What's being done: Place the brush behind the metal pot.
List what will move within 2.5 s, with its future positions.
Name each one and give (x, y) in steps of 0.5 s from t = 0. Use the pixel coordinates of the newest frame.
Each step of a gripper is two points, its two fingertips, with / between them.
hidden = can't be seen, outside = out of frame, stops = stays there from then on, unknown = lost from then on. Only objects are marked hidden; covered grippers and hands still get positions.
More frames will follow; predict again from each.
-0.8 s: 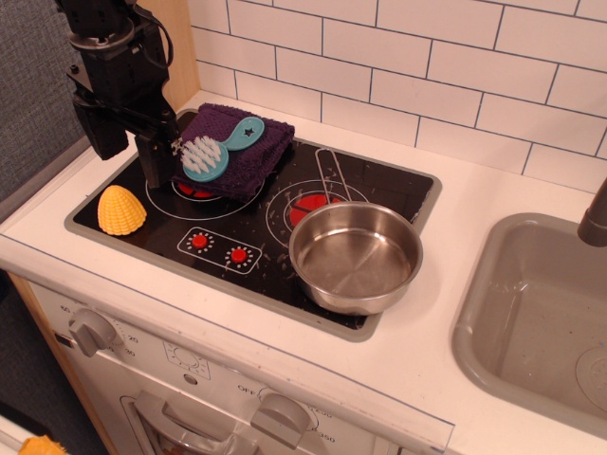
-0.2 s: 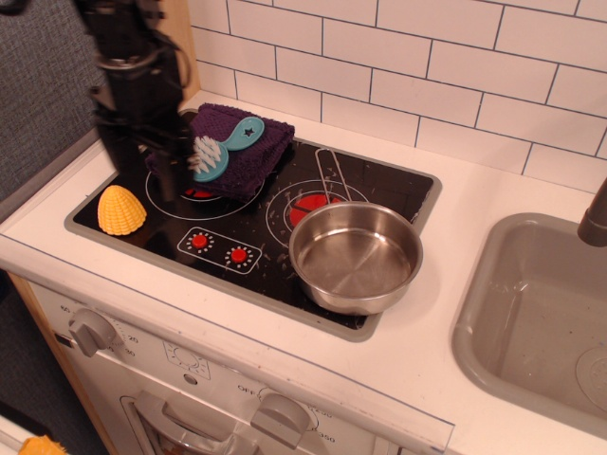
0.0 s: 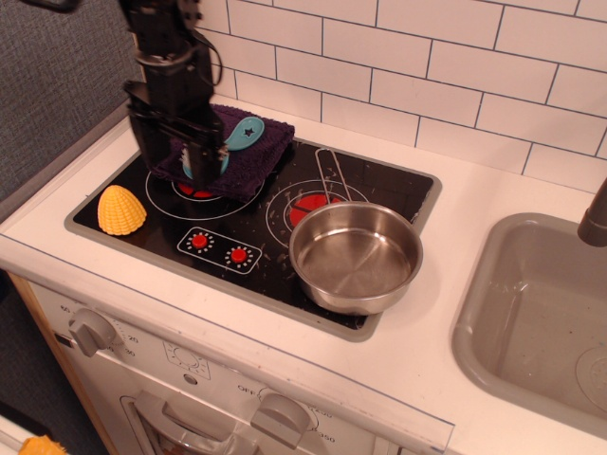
teal brush with white bristles: (220, 149) (229, 139) (260, 106) (371, 139) (390, 177) (388, 186)
black robot gripper: (157, 163)/(202, 188) (193, 155)/(240, 176) (225, 125)/(271, 146) (334, 158)/(380, 178) (358, 167)/(405, 197) (354, 128)/(405, 161)

